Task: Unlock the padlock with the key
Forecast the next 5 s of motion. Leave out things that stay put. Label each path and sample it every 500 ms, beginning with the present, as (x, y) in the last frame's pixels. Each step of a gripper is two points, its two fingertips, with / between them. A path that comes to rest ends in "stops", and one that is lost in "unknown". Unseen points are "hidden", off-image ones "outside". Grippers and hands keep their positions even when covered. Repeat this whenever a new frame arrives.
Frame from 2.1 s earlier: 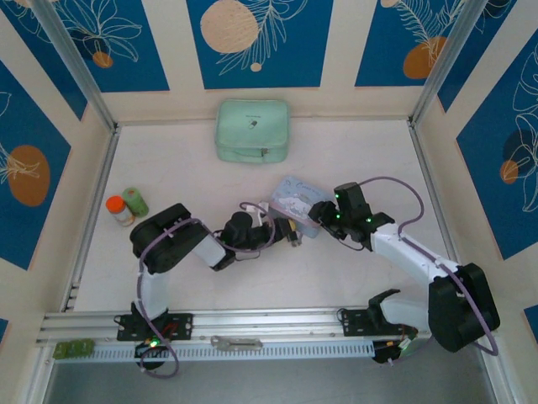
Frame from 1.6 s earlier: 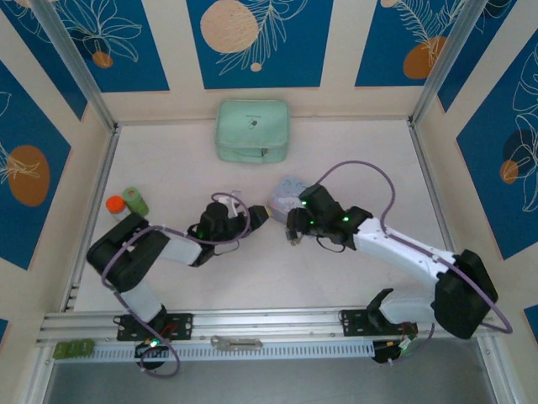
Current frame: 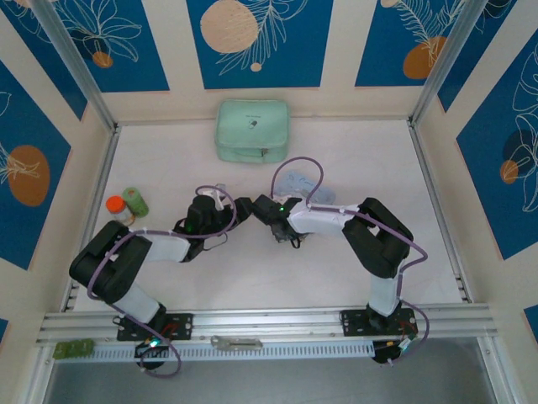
light blue tin box: (303, 202) (292, 194) (290, 193) (288, 191) (288, 191) (288, 191) (289, 190) (290, 188) (288, 189) (286, 190) (280, 190)
silver keys on ring: (283, 240) (284, 237) hidden (297, 231) hidden hidden hidden hidden hidden hidden hidden
robot's left gripper: (244, 212)/(254, 203) (253, 188)/(262, 180) (256, 186)/(265, 178) (258, 189)/(265, 183) (258, 190)/(265, 184) (258, 190)/(265, 184) (260, 191)/(266, 186) (261, 191)/(267, 187) (258, 189)/(263, 184) (256, 188)/(262, 184) (246, 194)/(253, 187)
robot's right gripper: (294, 227)/(297, 226) (290, 222)/(293, 220) (292, 220)/(294, 218) (286, 220)/(289, 219) (284, 222)/(289, 220) (287, 225)/(292, 223) (287, 223)/(289, 222) (288, 216)/(289, 215) (278, 217)/(279, 215) (276, 217)/(277, 215) (272, 218)/(273, 216)

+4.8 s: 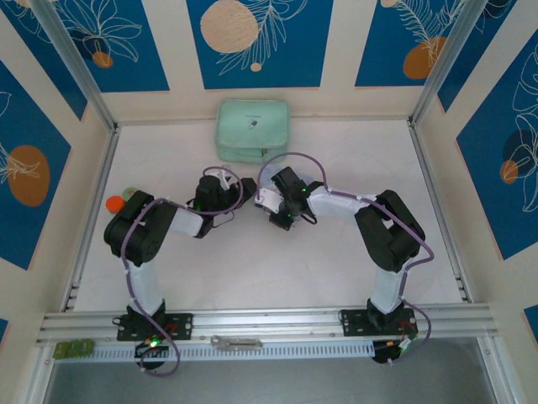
light blue tin box: (285, 190) (273, 189) (268, 187) (265, 185) stops
small black padlock: hidden hidden hidden hidden hidden hidden hidden (263, 209) (261, 209) (257, 209) (252, 210)
robot's left gripper: (253, 191)/(259, 185) (242, 200)/(250, 192) (238, 204)/(247, 196) (242, 207)/(247, 201) (252, 206)/(255, 201) (257, 201)/(257, 200) (257, 200)/(257, 200) (256, 201)/(257, 201) (255, 201)/(255, 201) (249, 199)/(249, 199) (243, 200)/(243, 200)
robot's right gripper: (274, 219)/(275, 217) (269, 214)/(270, 212) (267, 214)/(268, 212) (266, 210)/(267, 208) (265, 211)/(266, 209) (265, 211)/(265, 209) (263, 216)/(274, 196) (284, 177)/(306, 178) (280, 184)/(302, 189) stops

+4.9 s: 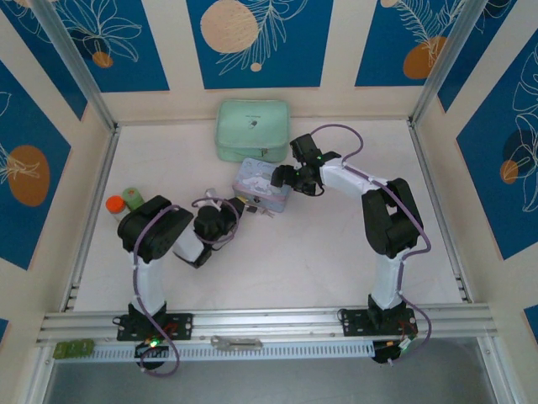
small black padlock: (250, 208) (257, 220) (263, 232) (259, 251) stops
silver keys on ring: (266, 213) (268, 227) (269, 242) (268, 264) stops
robot's left gripper: (243, 200)/(243, 200) (247, 199)/(248, 199) (263, 214)/(263, 214) (261, 240)/(261, 240) (262, 236)/(263, 236) (255, 235)/(263, 233) (243, 220)/(261, 217) (193, 186)/(218, 180) (153, 196)/(183, 191) (145, 204)/(175, 199) (155, 199)/(184, 198)
robot's right gripper: (279, 184)/(301, 189) (277, 174)/(303, 179) (289, 173)/(317, 174) (295, 183)/(323, 184) (299, 179)/(327, 181) (301, 179)/(330, 180) (315, 179)/(344, 182) (349, 188)/(377, 195) (344, 190)/(372, 193) (342, 183)/(370, 184) (342, 190)/(369, 190)

